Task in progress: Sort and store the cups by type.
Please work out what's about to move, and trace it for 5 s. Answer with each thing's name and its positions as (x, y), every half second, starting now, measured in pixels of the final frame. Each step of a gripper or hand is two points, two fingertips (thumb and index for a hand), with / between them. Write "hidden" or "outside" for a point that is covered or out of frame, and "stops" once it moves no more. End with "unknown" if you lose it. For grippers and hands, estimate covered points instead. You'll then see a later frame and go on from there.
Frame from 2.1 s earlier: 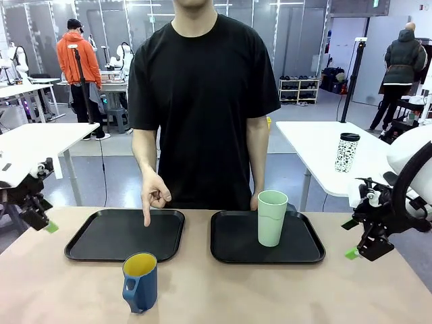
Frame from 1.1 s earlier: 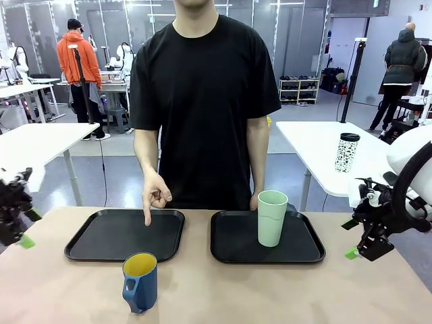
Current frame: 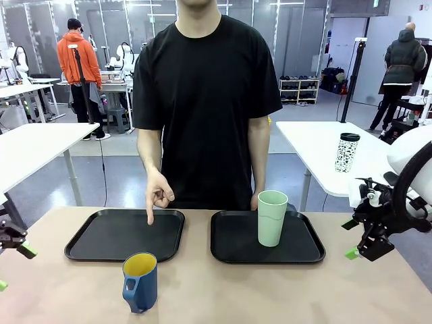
robot's left gripper: (3, 288)/(33, 257) outside/(32, 266) outside/(33, 263) (18, 297)/(47, 266) (5, 308)/(41, 272) (14, 296)/(46, 261) (31, 289)/(54, 258) (31, 289)/(54, 258) (62, 279)/(80, 252) (84, 284)/(104, 257) (102, 282)/(121, 256)

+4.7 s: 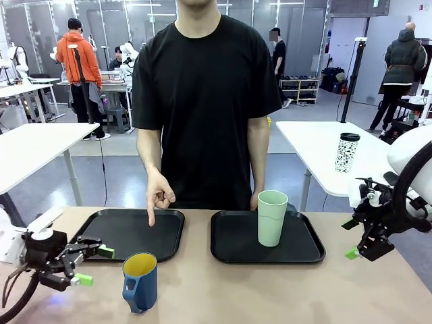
blue mug with yellow interior: (140, 282) (140, 282) (140, 282) (140, 282) (140, 282) (140, 282) (140, 282) (140, 282) (141, 282) (142, 282) (130, 271)
hand on the left: (173, 200)/(151, 225) (173, 201)/(152, 225) (173, 201)/(152, 225) (173, 201)/(151, 225) (173, 202)/(152, 225) (174, 202)/(152, 226) (175, 202)/(153, 226) (175, 202)/(154, 226) (173, 200)/(159, 213) (170, 196)/(167, 192) (166, 200)/(166, 196)
robot's left gripper: (93, 282)/(113, 255) (102, 281)/(121, 255) (105, 282)/(124, 256) (117, 280)/(134, 257) (122, 286)/(140, 262) (127, 293)/(146, 268) (132, 296)/(152, 271) (138, 294)/(158, 269) (142, 297)/(162, 273) (151, 291)/(163, 277) (145, 285)/(161, 266)

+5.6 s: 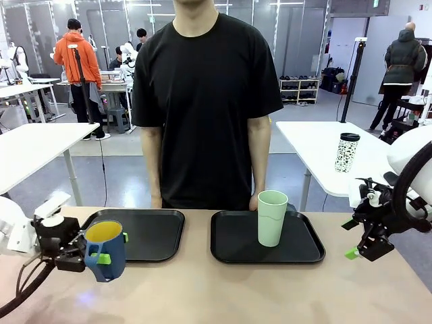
blue mug with yellow interior: (105, 250) (101, 249) (105, 239) (112, 213) (118, 203) (117, 205) (120, 212) (124, 218) (127, 222) stops
robot's left gripper: (112, 260)/(128, 240) (108, 258)/(123, 237) (108, 258)/(124, 237) (118, 223)/(131, 206) (125, 209)/(136, 195) (123, 210)/(134, 196) (126, 219)/(136, 205) (130, 225)/(139, 211) (133, 229)/(142, 214) (130, 231)/(141, 213) (128, 231)/(140, 213)

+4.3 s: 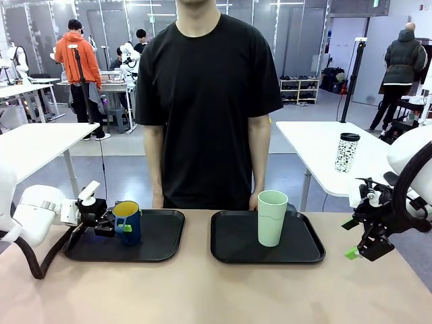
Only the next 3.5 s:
blue mug with yellow interior: (127, 223) (127, 222) (122, 222) (114, 221) (110, 221) stops
black tray: (127, 235) (127, 235) (122, 235) (113, 235) (109, 236) stops
robot's left gripper: (132, 229)/(142, 214) (130, 231)/(142, 213) (124, 230)/(135, 212) (112, 229)/(122, 212) (109, 230)/(120, 213) (102, 229)/(111, 213) (86, 229)/(95, 212) (68, 229)/(75, 212)

